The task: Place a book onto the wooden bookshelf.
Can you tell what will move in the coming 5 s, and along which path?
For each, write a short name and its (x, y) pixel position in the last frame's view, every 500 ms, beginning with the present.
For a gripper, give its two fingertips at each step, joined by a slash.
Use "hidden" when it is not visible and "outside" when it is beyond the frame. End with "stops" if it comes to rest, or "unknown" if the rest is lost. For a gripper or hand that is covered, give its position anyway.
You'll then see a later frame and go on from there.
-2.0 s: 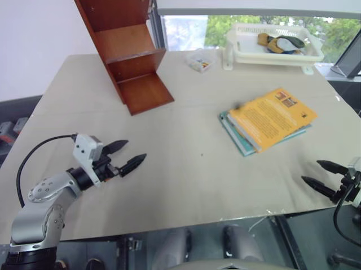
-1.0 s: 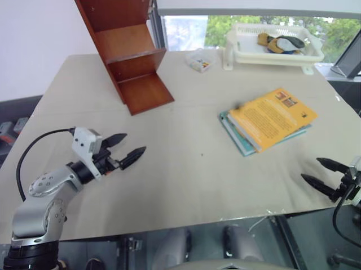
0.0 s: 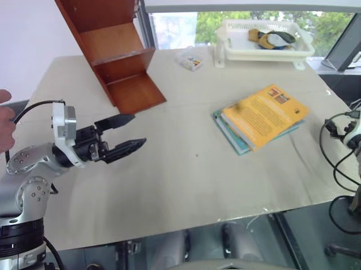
yellow book: (265, 116) (251, 115) (238, 114) (228, 113) (230, 114) (226, 112) (232, 112) (232, 112) (232, 112) (237, 109) (239, 107)
teal book: (257, 123) (244, 122) (231, 121) (220, 120) (222, 121) (219, 119) (225, 119) (225, 119) (225, 119) (230, 116) (232, 116)
left gripper: (135, 116)/(147, 139) (133, 118)/(145, 140) (131, 119)/(143, 142) (129, 120)/(143, 143) (133, 120)/(146, 143) (143, 113)/(153, 136) (151, 111)/(161, 132) stops
right gripper: (344, 115)/(325, 120) (321, 113)/(303, 120) (298, 110)/(280, 119) (279, 109)/(262, 119) (300, 120)/(282, 125) (253, 155)/(244, 175) (206, 147)/(195, 170) (177, 138)/(162, 159) (176, 138)/(161, 155) (223, 148)/(208, 161) (274, 150)/(256, 157)

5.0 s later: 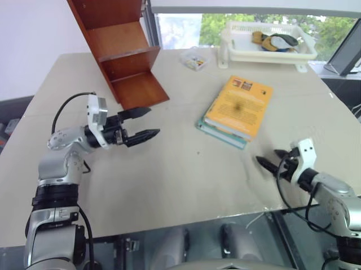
yellow book: (239, 107) (237, 106) (234, 106) (213, 105) (197, 105) (200, 105) (202, 105) (206, 105) (213, 108) (224, 112) (236, 115)
teal book: (232, 116) (230, 115) (227, 115) (209, 113) (193, 113) (196, 113) (198, 113) (202, 113) (209, 115) (222, 119) (229, 123)
wooden bookshelf: (119, 48) (115, 48) (112, 47) (107, 48) (108, 48) (112, 48) (117, 46) (122, 45) (126, 45) (127, 45) (129, 46)
left gripper: (151, 109)/(160, 130) (155, 111)/(163, 132) (150, 114)/(160, 135) (135, 121)/(147, 143) (122, 126)/(135, 147) (133, 115)/(146, 133) (144, 112)/(158, 124) (152, 105)/(167, 118) (170, 115)/(181, 132) (193, 136)/(196, 156) (214, 149)/(214, 171)
right gripper: (274, 150)/(256, 157) (298, 119)/(280, 126) (282, 108)/(263, 115) (254, 107)/(234, 114) (234, 111)/(219, 121) (251, 119)/(236, 131) (273, 145)/(260, 162) (276, 148)/(264, 168) (282, 147)/(270, 167) (292, 146)/(282, 168) (297, 146)/(287, 168)

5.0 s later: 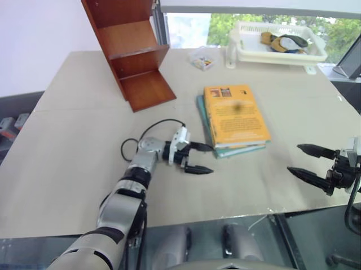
yellow book: (236, 115) (233, 115) (231, 115) (227, 117) (218, 118) (210, 119) (199, 122) (191, 124) (188, 124) (193, 124) (195, 123)
teal book: (229, 123) (227, 124) (225, 124) (221, 125) (215, 126) (208, 126) (205, 126) (203, 127) (205, 127) stops
wooden bookshelf: (129, 46) (122, 47) (117, 47) (116, 46) (114, 46) (111, 46) (111, 47) (111, 47) (113, 47) (120, 46) (120, 47)
left gripper: (214, 149)/(214, 171) (204, 148)/(201, 170) (144, 96)/(153, 123) (133, 105)/(145, 130) (133, 107)/(146, 131) (138, 108)/(151, 131) (141, 117)/(152, 139) (142, 120)/(153, 142) (140, 121)/(152, 138) (164, 127)/(162, 133) (179, 120)/(175, 132)
right gripper: (297, 146)/(287, 168) (307, 133)/(293, 154) (309, 106)/(288, 112) (269, 101)/(257, 112) (253, 98)/(243, 112) (245, 97)/(234, 111) (234, 97)/(222, 113) (225, 99)/(214, 117) (227, 100)/(215, 119) (291, 125)/(277, 145) (290, 153)/(282, 181)

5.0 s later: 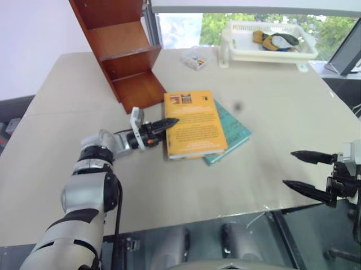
yellow book: (195, 123) (196, 123) (196, 122) (216, 86) (244, 40) (210, 37) (202, 21) (209, 8) (176, 11) (165, 17) (158, 22)
wooden bookshelf: (120, 47) (121, 47) (121, 47) (123, 45) (126, 44) (127, 43) (117, 41) (124, 35) (121, 34) stops
left gripper: (179, 120)/(175, 132) (182, 123)/(178, 136) (183, 126)/(179, 135) (199, 100)/(194, 104) (228, 63)/(219, 55) (213, 45)/(209, 29) (204, 32)/(200, 13) (210, 13)/(208, 0) (178, 17)/(175, 2) (166, 22)/(163, 6) (160, 26)/(156, 9)
right gripper: (290, 153)/(282, 181) (291, 145)/(284, 175) (293, 142)/(286, 173) (293, 139)/(286, 169) (292, 131)/(286, 159) (290, 124)/(285, 150) (302, 97)/(297, 121) (301, 100)/(295, 123) (306, 96)/(300, 120) (299, 92)/(294, 116) (294, 89)/(290, 113)

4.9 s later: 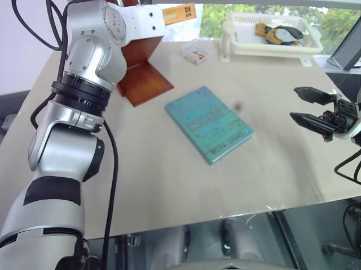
yellow book: (158, 20) (157, 27) (156, 28) (155, 28) (154, 29) (154, 29) (154, 28) (151, 28) (150, 28) (150, 29) (149, 31)
left gripper: (160, 25)/(157, 10) (159, 31)/(154, 8) (156, 29)/(151, 5) (158, 27)/(152, 3) (167, 30)/(161, 5) (162, 36)/(155, 10) (152, 38)/(145, 13) (145, 34)/(137, 10) (141, 38)/(134, 14) (133, 38)/(125, 14) (126, 73)/(125, 60)
right gripper: (293, 89)/(289, 113) (297, 88)/(293, 113) (299, 87)/(295, 112) (300, 88)/(296, 112) (304, 90)/(299, 113) (305, 91)/(300, 115) (307, 92)/(301, 116) (310, 92)/(304, 116) (311, 92)/(305, 116) (310, 91)/(304, 115) (312, 102)/(306, 125)

